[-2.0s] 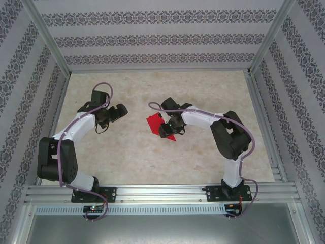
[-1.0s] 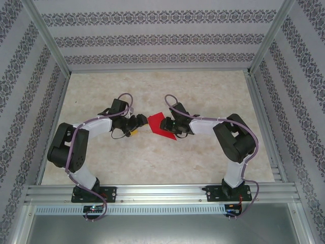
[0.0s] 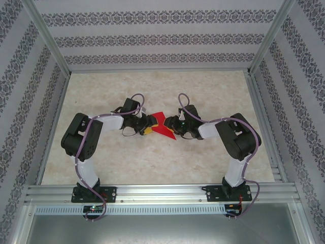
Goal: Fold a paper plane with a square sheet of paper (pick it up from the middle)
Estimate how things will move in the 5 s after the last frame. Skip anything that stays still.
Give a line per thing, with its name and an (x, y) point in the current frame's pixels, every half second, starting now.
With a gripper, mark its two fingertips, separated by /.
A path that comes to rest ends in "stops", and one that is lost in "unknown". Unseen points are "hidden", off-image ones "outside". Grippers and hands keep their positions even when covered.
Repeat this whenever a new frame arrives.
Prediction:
robot's left gripper: (152, 131)/(157, 125) (152, 131)/(158, 125) (157, 129)/(160, 127) (158, 128)/(159, 127) (159, 126)/(159, 126) (159, 127)/(159, 126) (158, 126)/(159, 126) (149, 118)/(153, 113) (144, 125)/(148, 120) (146, 123)/(150, 119) (154, 125)/(157, 123)
robot's right gripper: (164, 124)/(167, 128) (164, 124)/(167, 128) (164, 124)/(168, 127) (161, 126)/(169, 124) (160, 138)/(167, 131) (160, 132)/(164, 127) (161, 131)/(163, 129) (164, 127)/(164, 127) (162, 127)/(162, 127) (164, 128)/(164, 128) (166, 129)/(166, 129)

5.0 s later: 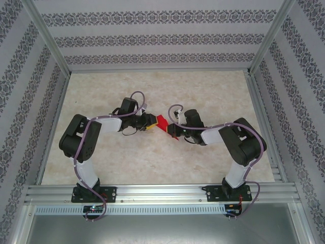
robot's left gripper: (154, 125)/(158, 123) (157, 124)/(160, 122) (159, 127)/(161, 125) (161, 126)/(163, 124) (161, 124)/(163, 123) (161, 124)/(163, 123) (161, 123)/(163, 122) (161, 125)/(163, 124) (163, 128)/(164, 127) stops

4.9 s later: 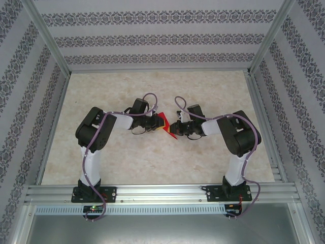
robot's right gripper: (168, 131)/(168, 131) (169, 132)/(170, 132) (170, 134)/(170, 134) (171, 134)/(171, 134) (171, 133)/(171, 133) (170, 133)/(171, 133) (172, 130)/(173, 130) (167, 133)/(168, 133) (168, 136)/(169, 136) (170, 136)/(171, 136) (173, 138)/(174, 138)

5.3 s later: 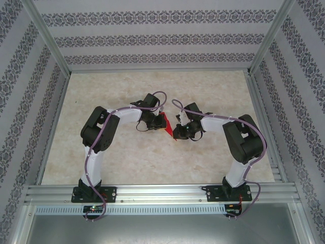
robot's right gripper: (173, 138)/(174, 138) (173, 138)/(175, 139) (175, 140)/(176, 140) (168, 132)/(169, 132) (168, 134)/(169, 134) (176, 141)/(176, 141) (169, 133)/(169, 133) (170, 137)/(171, 137) (172, 138)/(173, 138) (174, 136)/(179, 136) (173, 138)/(176, 138)

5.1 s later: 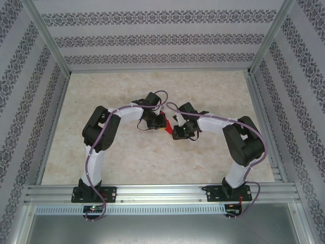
robot's left gripper: (164, 128)/(165, 128) (164, 128)/(165, 128) (164, 128)/(164, 128) (164, 128)/(164, 128) (163, 128)/(165, 128) (158, 123)/(160, 122) (151, 118)/(152, 117) (140, 110)/(142, 109) (145, 116)/(154, 114) (157, 123)/(168, 120) (156, 125)/(164, 123)
robot's right gripper: (174, 138)/(176, 138) (171, 132)/(174, 132) (170, 136)/(170, 136) (172, 136)/(172, 136) (173, 136)/(173, 136) (173, 136)/(173, 136) (173, 136)/(173, 136) (173, 136)/(173, 136) (178, 117)/(186, 118) (193, 117)/(206, 120) (193, 117)/(205, 120)

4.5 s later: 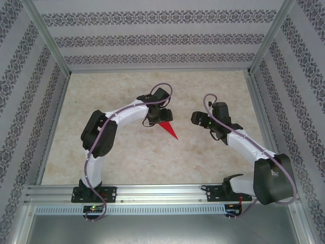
red folded paper: (164, 123) (165, 123) (167, 123) (172, 128) (169, 133) (169, 133) (169, 132) (169, 132) (170, 131) (172, 129) (173, 126)
robot's left gripper: (157, 123)/(168, 120) (156, 125)/(164, 123) (159, 125)/(159, 125) (165, 125)/(165, 125) (161, 132)/(162, 132) (162, 130)/(162, 130) (162, 130)/(162, 130) (162, 130)/(162, 130) (162, 130)/(162, 130) (149, 126)/(157, 123) (129, 123)/(144, 117)
robot's right gripper: (193, 117)/(206, 120) (193, 117)/(205, 120) (193, 117)/(205, 121) (183, 119)/(193, 121) (168, 131)/(173, 131) (167, 135)/(174, 135) (168, 136)/(173, 137) (167, 140)/(172, 140) (168, 139)/(170, 139) (174, 135)/(174, 135) (175, 130)/(176, 130)

